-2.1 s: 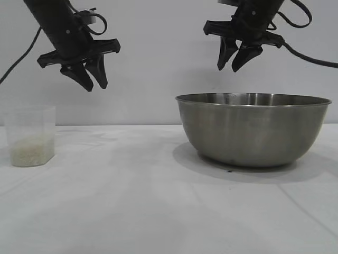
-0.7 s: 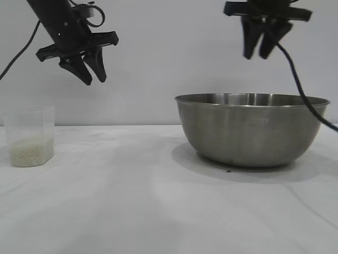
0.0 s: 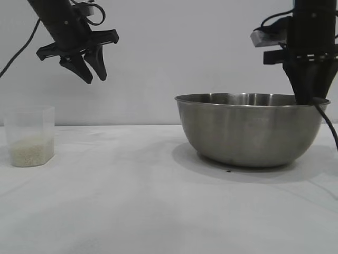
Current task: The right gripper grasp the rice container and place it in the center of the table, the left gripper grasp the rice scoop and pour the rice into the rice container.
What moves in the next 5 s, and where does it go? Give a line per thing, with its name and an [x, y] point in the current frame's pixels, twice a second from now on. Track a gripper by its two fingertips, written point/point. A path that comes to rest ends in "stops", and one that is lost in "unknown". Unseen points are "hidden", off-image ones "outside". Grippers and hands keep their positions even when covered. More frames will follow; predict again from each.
stainless steel bowl: [252, 130] [244, 132] [200, 139] [183, 142] stops
left gripper: [89, 83]/[104, 80] [89, 83]/[104, 80] [89, 83]/[104, 80] [89, 83]/[104, 80] [89, 83]/[103, 81] [88, 84]/[103, 81] [88, 84]/[103, 81] [87, 78]/[102, 75] [85, 68]/[99, 65] outside outside
right gripper: [305, 112]/[315, 112] [295, 117]/[302, 117] [256, 122]/[263, 122] [230, 90]/[246, 90] [215, 42]/[243, 43] outside outside outside outside outside outside

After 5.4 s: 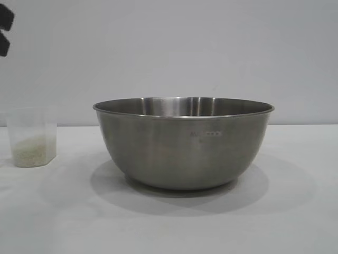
clear plastic rice scoop: [31, 136] [31, 136] [31, 136] [31, 136] [31, 136] [36, 136] [36, 131] [54, 101] [83, 71] [115, 63] [141, 65]
white rice: [32, 152] [32, 152] [32, 152] [32, 152] [32, 152] [38, 151] [37, 146] [50, 115] [76, 86] [109, 79] [136, 80]
left gripper: outside outside outside outside outside [15, 121]/[10, 119] [16, 115]/[13, 113] [40, 78]/[36, 75] [73, 47]/[71, 43] [116, 38]/[115, 32] [154, 39]/[154, 30]

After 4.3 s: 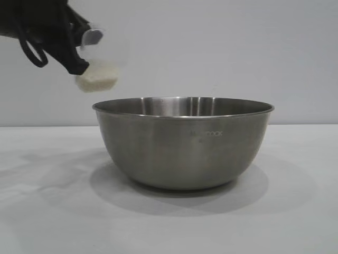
clear plastic rice scoop: [103, 62] [136, 66] [149, 61] [156, 62] [159, 63] [167, 59] [169, 52] [141, 45] [67, 65] [41, 123] [40, 136]
white rice: [97, 77] [129, 82] [147, 76] [156, 76] [158, 82] [167, 86] hidden hidden hidden hidden hidden
left gripper: [99, 37]/[97, 32] [147, 40]/[146, 32] [165, 36]/[166, 27] [176, 35]/[178, 27] [181, 36]/[185, 27] [192, 31]/[197, 23] [192, 25]/[196, 18] [145, 24]/[149, 18] [54, 53]/[52, 50] [25, 115]/[21, 112] outside

